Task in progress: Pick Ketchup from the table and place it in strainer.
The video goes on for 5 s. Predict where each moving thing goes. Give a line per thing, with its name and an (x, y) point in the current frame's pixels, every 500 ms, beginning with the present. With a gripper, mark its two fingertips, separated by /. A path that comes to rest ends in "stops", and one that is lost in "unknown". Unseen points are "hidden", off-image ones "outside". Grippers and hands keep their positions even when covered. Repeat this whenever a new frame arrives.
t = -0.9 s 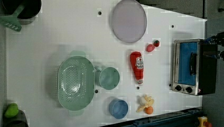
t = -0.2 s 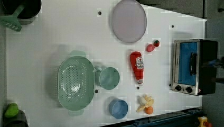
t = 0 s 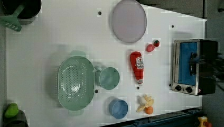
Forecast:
red plush ketchup bottle: (138, 67) (138, 67) (137, 67) (137, 68) (138, 67) (146, 63) (166, 57) (147, 65) (111, 81) (84, 81) (74, 82)
black two-finger gripper: (190, 61)/(199, 75) (164, 63)/(179, 69) (144, 66)/(163, 66) (136, 69)/(151, 69) (131, 70)/(143, 69) (138, 66)/(152, 66) (155, 60)/(171, 61) (136, 68)/(152, 70) (100, 84)/(115, 88) (83, 84)/(100, 86) (89, 82)/(108, 84)

